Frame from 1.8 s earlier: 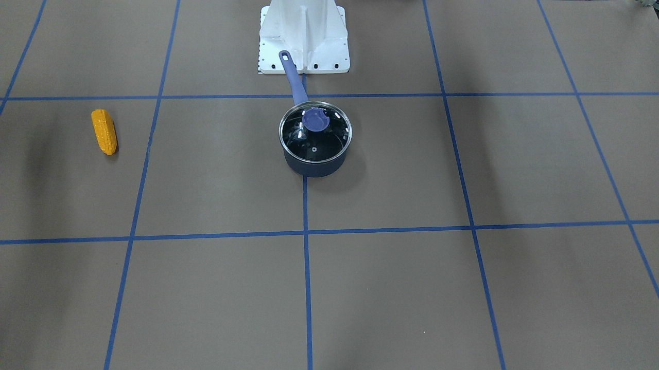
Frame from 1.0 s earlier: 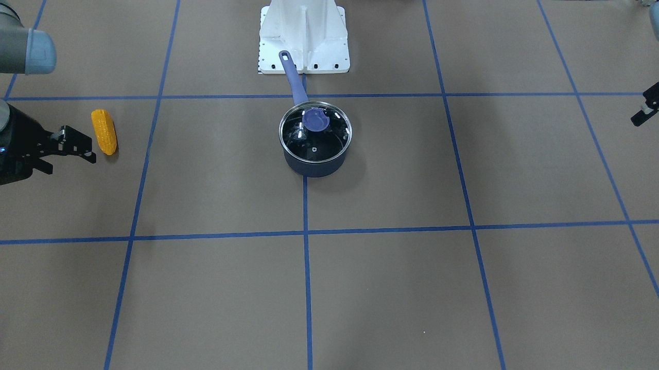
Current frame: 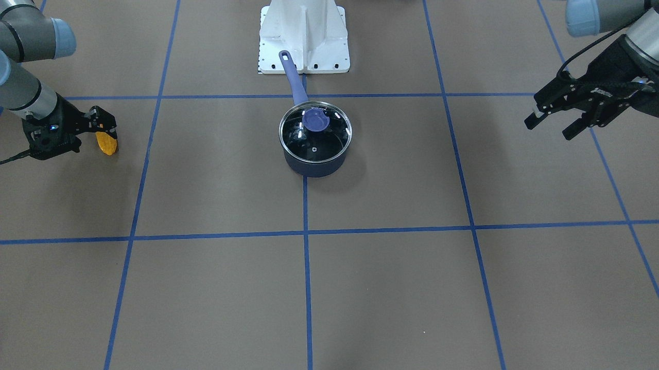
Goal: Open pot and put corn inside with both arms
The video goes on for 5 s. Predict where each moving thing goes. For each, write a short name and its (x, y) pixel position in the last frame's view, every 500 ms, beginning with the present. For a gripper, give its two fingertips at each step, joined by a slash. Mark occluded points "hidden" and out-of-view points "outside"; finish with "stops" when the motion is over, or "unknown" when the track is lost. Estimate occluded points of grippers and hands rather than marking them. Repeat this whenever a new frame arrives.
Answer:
yellow corn cob: (104, 132) (104, 132) (104, 132) (104, 132) (103, 133) (92, 155) (81, 176) (70, 198) (68, 202) (67, 206) (66, 208)
robot's left gripper: (566, 137)/(530, 127) (528, 140)/(492, 133) (491, 139)/(453, 134) (483, 138)/(445, 134) (461, 136)/(422, 132) (412, 128)/(371, 126) (375, 126)/(335, 123) (352, 128)/(313, 126) (338, 127)/(301, 125) (334, 129)/(299, 128) (331, 129)/(301, 128)
robot's right gripper: (118, 139)/(84, 151) (119, 132)/(85, 145) (121, 129)/(91, 142) (116, 133)/(102, 139) (117, 135)/(104, 140) (114, 155)/(101, 161) (114, 170)/(99, 176) (86, 192)/(70, 198) (81, 201)/(64, 207) stops

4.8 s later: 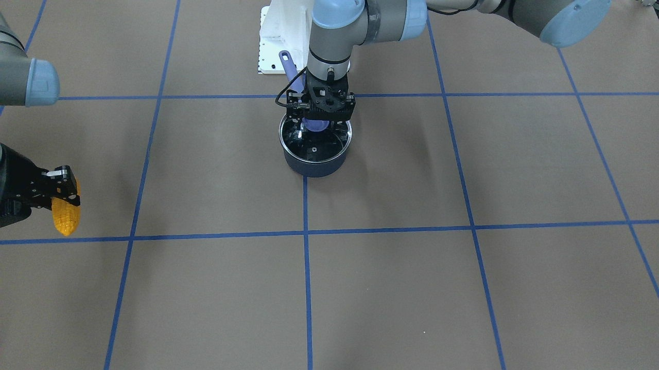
yellow corn cob: (66, 208) (66, 208) (94, 209) (142, 202) (207, 183) (273, 164) (317, 150) (316, 147) (315, 143) stops
glass lid with blue knob: (315, 129) (316, 129) (328, 125) (355, 125) (397, 130) (440, 135) (473, 140) (485, 144) (498, 149) (511, 152) (529, 153)
robot's left gripper: (332, 129)/(300, 128) (329, 130)/(303, 129) (333, 126)/(308, 124) (368, 120)/(342, 115) (413, 129)/(387, 123) (458, 138)/(433, 130) (488, 143)/(463, 134) (506, 148)/(481, 138) (517, 153)/(492, 143) (527, 156)/(502, 146) (553, 152)/(528, 142)
robot's right gripper: (80, 203)/(63, 209) (81, 204)/(64, 210) (95, 207)/(78, 212) (159, 197)/(142, 202) (232, 175)/(216, 179) (295, 156)/(280, 158) (331, 146)/(317, 148) (330, 140)/(316, 142) (324, 140)/(310, 142) (335, 129)/(302, 135) (305, 141)/(265, 148)

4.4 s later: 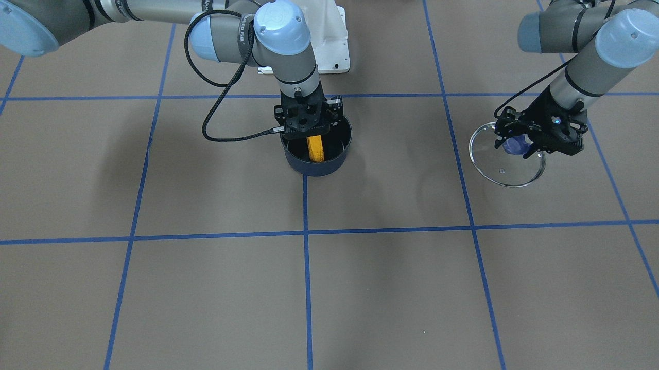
glass lid with blue knob: (508, 152) (525, 153) (542, 154) (547, 155) (547, 157) (548, 158) stops
robot's left gripper: (523, 156)/(498, 146) (548, 153)/(523, 143) (560, 156)/(537, 145) (562, 158)/(541, 147) (563, 159)/(541, 149) (562, 161)/(541, 151) (562, 162)/(540, 152) (561, 164)/(540, 154) (569, 165)/(537, 150) (600, 167)/(567, 151) outside/(631, 146)
robot's right gripper: (331, 133)/(305, 137) (316, 137)/(277, 143) (259, 158)/(218, 166) (235, 165)/(193, 175) (233, 166)/(192, 176) (233, 166)/(192, 176) (233, 167)/(192, 176) (233, 167)/(191, 176) (231, 168)/(189, 177) (195, 179)/(153, 189) (100, 188)/(55, 200)

